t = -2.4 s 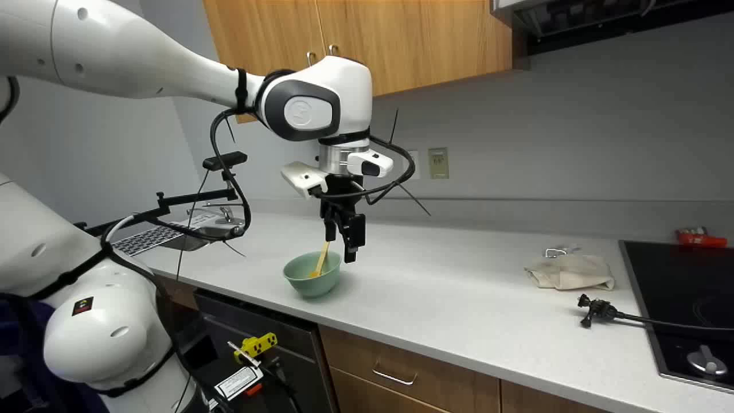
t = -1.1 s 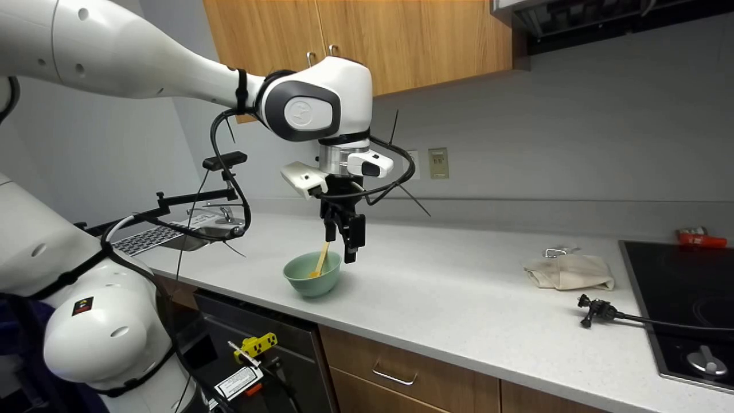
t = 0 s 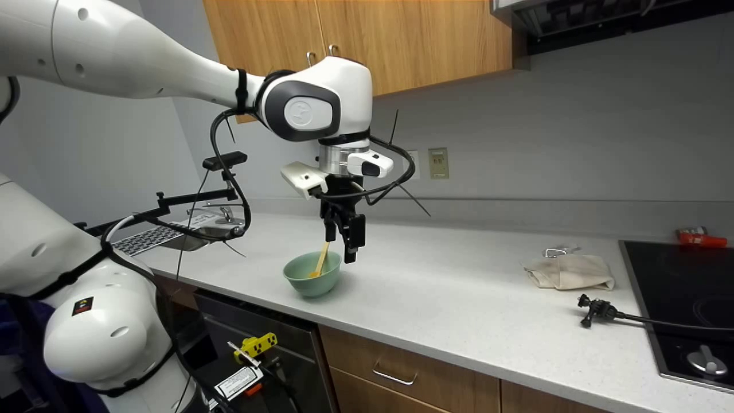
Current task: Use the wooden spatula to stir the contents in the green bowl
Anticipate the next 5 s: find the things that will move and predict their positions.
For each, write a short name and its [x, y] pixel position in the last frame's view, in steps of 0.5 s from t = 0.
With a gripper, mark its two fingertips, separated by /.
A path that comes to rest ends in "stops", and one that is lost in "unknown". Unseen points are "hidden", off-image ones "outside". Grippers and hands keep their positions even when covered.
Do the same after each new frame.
gripper: [350, 262]/[332, 243] [350, 262]/[332, 243] [350, 262]/[332, 243] [350, 262]/[332, 243] [347, 262]/[329, 244] [338, 255]/[318, 242] [333, 248]/[309, 241] [336, 238]/[308, 238] [333, 233]/[305, 234] stops

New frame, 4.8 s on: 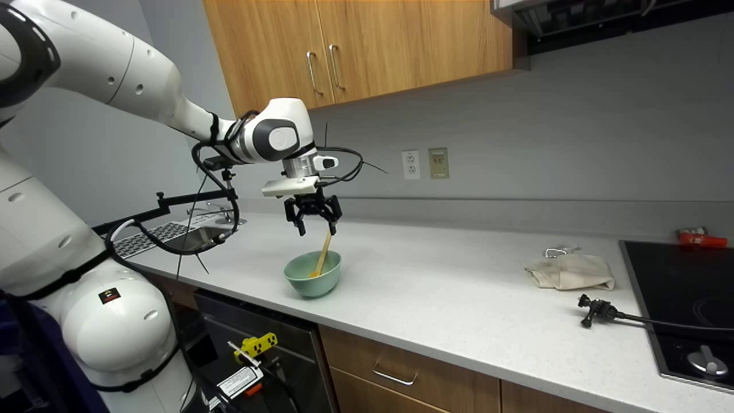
gripper: [333, 234]/[305, 234] [336, 224]/[309, 226] [343, 213]/[317, 217] [342, 210]/[318, 213] [338, 212]/[316, 214] [340, 216]/[318, 217] [342, 217]/[320, 217] [342, 220]/[321, 219] [341, 222]/[327, 222] [337, 223]/[333, 223] [339, 218]/[335, 218]

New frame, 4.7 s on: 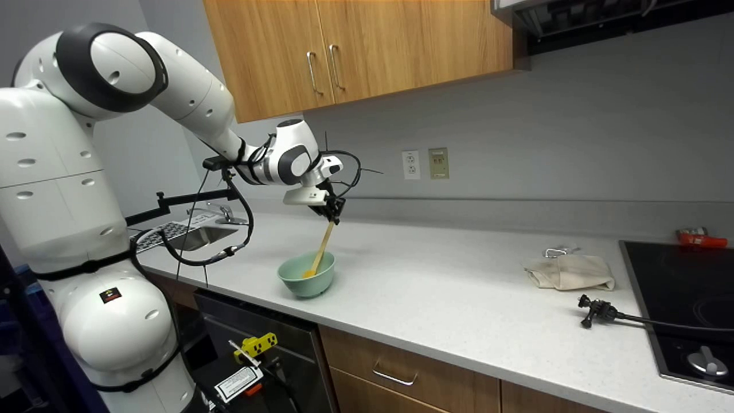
wooden spatula with yellow head: [321, 249] [326, 244] [321, 240] [318, 242] [322, 240] [322, 238] [313, 238] [309, 239] [314, 239] [317, 240] [325, 243]
gripper: [337, 223]/[333, 222] [340, 209]/[336, 209] [331, 198]/[327, 198] [323, 201]/[319, 201] [338, 197]/[334, 197] [328, 191]/[324, 191] [321, 191]/[317, 191] [316, 192]/[312, 192] [322, 192]/[318, 192] [328, 195]/[324, 195] [329, 203]/[325, 202]

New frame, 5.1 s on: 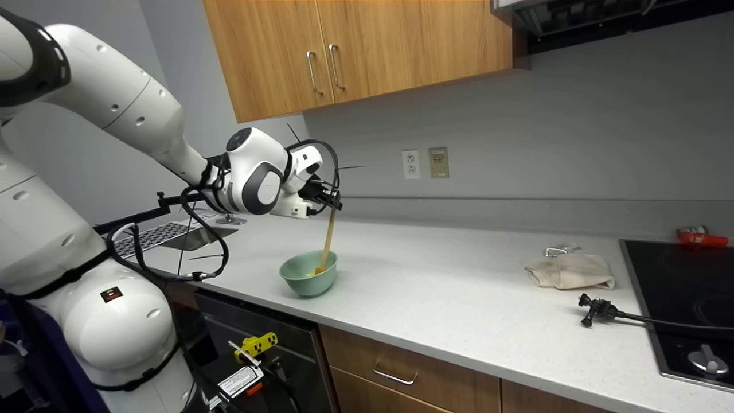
wooden spatula with yellow head: [327, 244] [335, 244] [342, 243] [348, 242] [351, 240] [354, 239] [352, 239] [345, 240] [346, 241] [350, 241] [354, 240]
green bowl: [309, 273] [315, 273] [321, 273] [325, 273] stops
gripper: [339, 207]/[335, 207] [367, 214]/[363, 214] [371, 202]/[367, 202] [363, 198]/[359, 198] [359, 200]/[355, 199] [372, 195]/[368, 195] [368, 195]/[364, 195] [362, 198]/[358, 198] [361, 204]/[357, 203] [371, 204]/[367, 203] [358, 202]/[354, 202]

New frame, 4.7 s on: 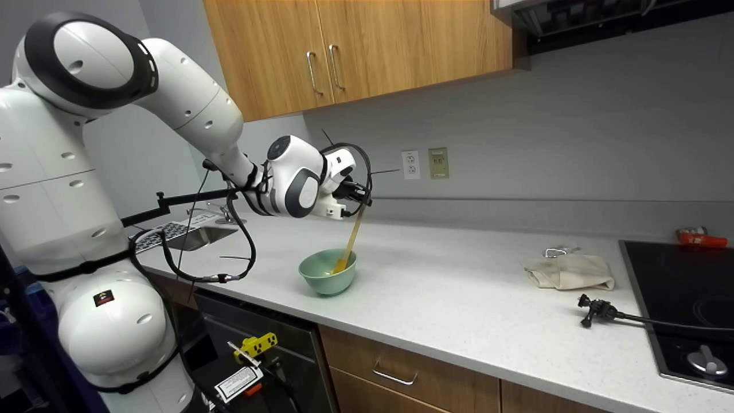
wooden spatula with yellow head: [351, 241] [357, 240] [362, 239] [353, 239] [359, 237] [369, 236] [359, 239] stops
green bowl: [328, 272] [330, 271] [333, 270] [333, 270] [336, 269] [341, 267] stops
gripper: [369, 203]/[365, 203] [357, 203]/[353, 202] [379, 202]/[375, 201] [374, 198]/[370, 198] [370, 198]/[366, 197] [387, 196]/[383, 196] [376, 198]/[372, 197] [374, 201]/[371, 201] [373, 197]/[369, 198] [361, 195]/[357, 195] [366, 202]/[362, 202]

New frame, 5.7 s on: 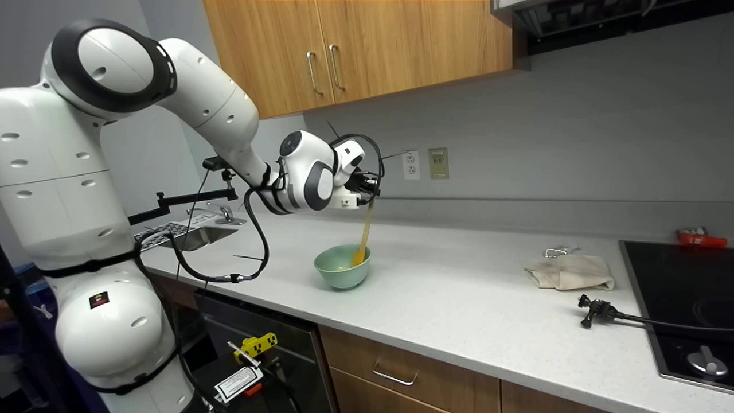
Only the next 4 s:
gripper: [377, 193]/[373, 193] [380, 189]/[376, 189] [372, 199]/[368, 199] [372, 200]/[365, 200] [374, 203]/[355, 203] [359, 209]/[338, 209] [348, 199]/[326, 200] [329, 188]/[308, 189] [322, 184]/[301, 186]

